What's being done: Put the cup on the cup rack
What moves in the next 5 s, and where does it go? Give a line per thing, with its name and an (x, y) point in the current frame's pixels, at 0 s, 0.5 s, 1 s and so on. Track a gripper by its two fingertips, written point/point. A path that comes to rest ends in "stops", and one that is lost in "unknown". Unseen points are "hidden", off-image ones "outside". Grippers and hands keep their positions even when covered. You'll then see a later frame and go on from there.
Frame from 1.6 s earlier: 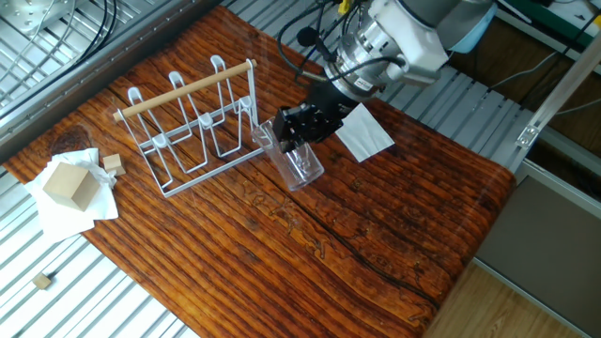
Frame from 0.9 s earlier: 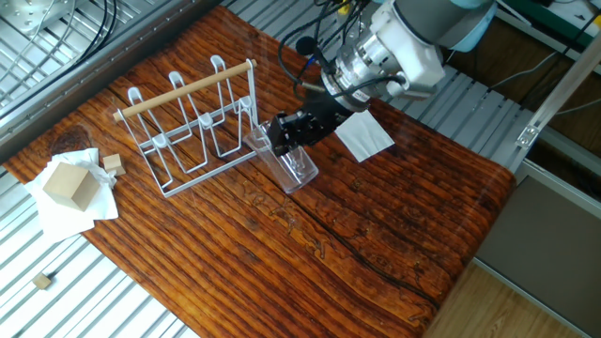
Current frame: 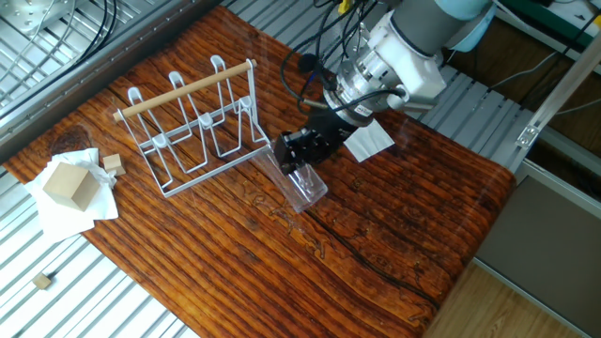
clear plastic cup with handle: (292, 176) (307, 191) (321, 205) (327, 217) (327, 223) (326, 227) (322, 229) (314, 229) (289, 259) (284, 267) (284, 267)
gripper: (285, 170)/(285, 170) (300, 189)/(299, 189) (317, 199)/(309, 199) (332, 209)/(318, 210) (340, 216)/(323, 218) (341, 217)/(322, 219) (342, 217)/(322, 220) (341, 214)/(320, 217) (339, 212)/(318, 215) (325, 195)/(317, 196) (319, 182)/(307, 183)

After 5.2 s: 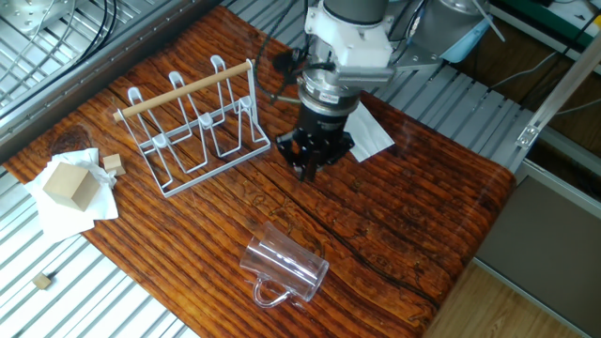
gripper: (310, 174)/(300, 174) (309, 153)/(303, 153) (309, 151)/(303, 150) (306, 145)/(298, 143) (300, 127)/(294, 126) (300, 118)/(295, 117) (300, 118)/(296, 117) (303, 122)/(303, 122) (304, 121)/(302, 121) (299, 141)/(297, 140) (299, 168)/(299, 168)

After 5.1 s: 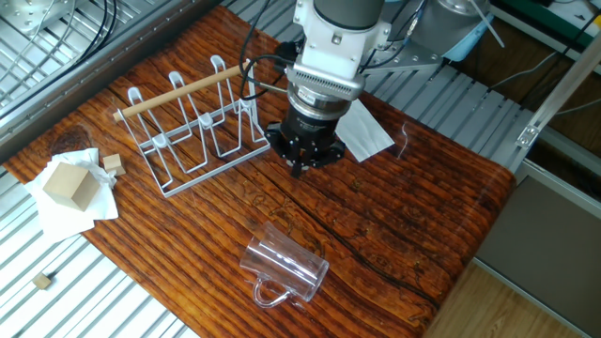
gripper: (297, 171)/(296, 171) (294, 166)/(293, 166) (299, 174)/(298, 173) (293, 181)/(292, 181) (294, 182)/(293, 182) (292, 178)/(291, 178) (290, 190)/(289, 190) (277, 209)/(276, 209) (262, 213)/(261, 213) (271, 215)/(270, 215) (281, 226)/(280, 226)

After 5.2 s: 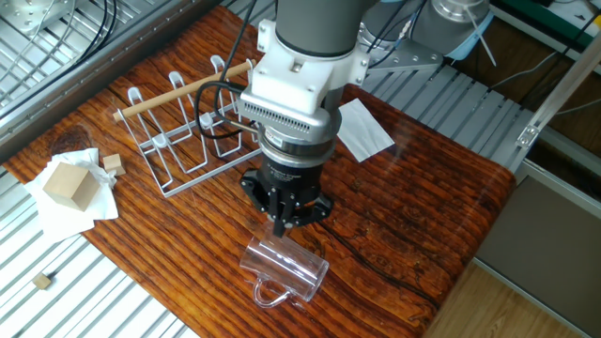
clear plastic cup with handle: (284, 267) (284, 267) (284, 267) (284, 267) (284, 267) (284, 267) (284, 267) (285, 265) (288, 262) (291, 259) (293, 256)
gripper: (281, 229)/(280, 229) (280, 232)/(279, 231) (277, 248)/(276, 248) (265, 267)/(265, 266) (261, 279)/(261, 279) (261, 288)/(260, 287) (259, 288)/(258, 288) (261, 284)/(261, 283) (266, 276)/(266, 276) (271, 268)/(270, 268) (273, 262)/(273, 262)

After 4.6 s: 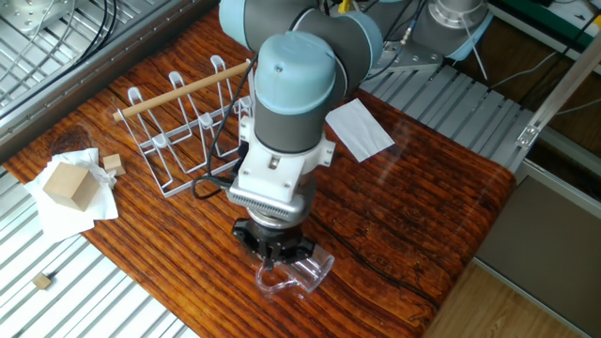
gripper: (271, 266)/(271, 266) (274, 260)/(273, 260) (277, 253)/(276, 252) (280, 245)/(279, 245) (280, 242)/(280, 241) (274, 244)/(274, 243) (262, 258)/(262, 257) (266, 265)/(265, 265) (272, 274)/(271, 274) (271, 274)/(265, 272) (279, 285)/(272, 283)

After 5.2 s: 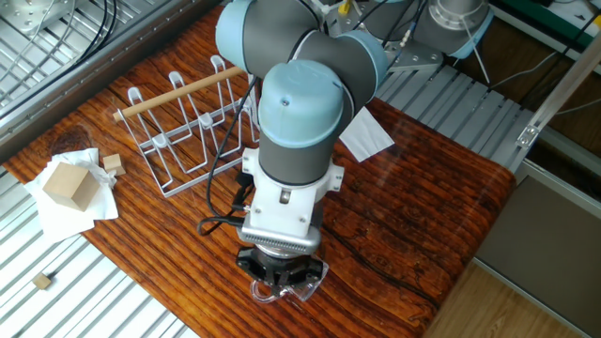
clear plastic cup with handle: (284, 266) (284, 266) (284, 266) (287, 262) (290, 258) (298, 251) (307, 243) stops
gripper: (281, 290)/(275, 289) (279, 293)/(278, 293) (280, 289)/(279, 289) (283, 286)/(283, 286) (285, 282)/(285, 281) (292, 269)/(291, 269) (294, 257)/(293, 257) (276, 254)/(268, 253) (271, 257)/(262, 256) (284, 264)/(274, 263) (287, 269)/(270, 269)

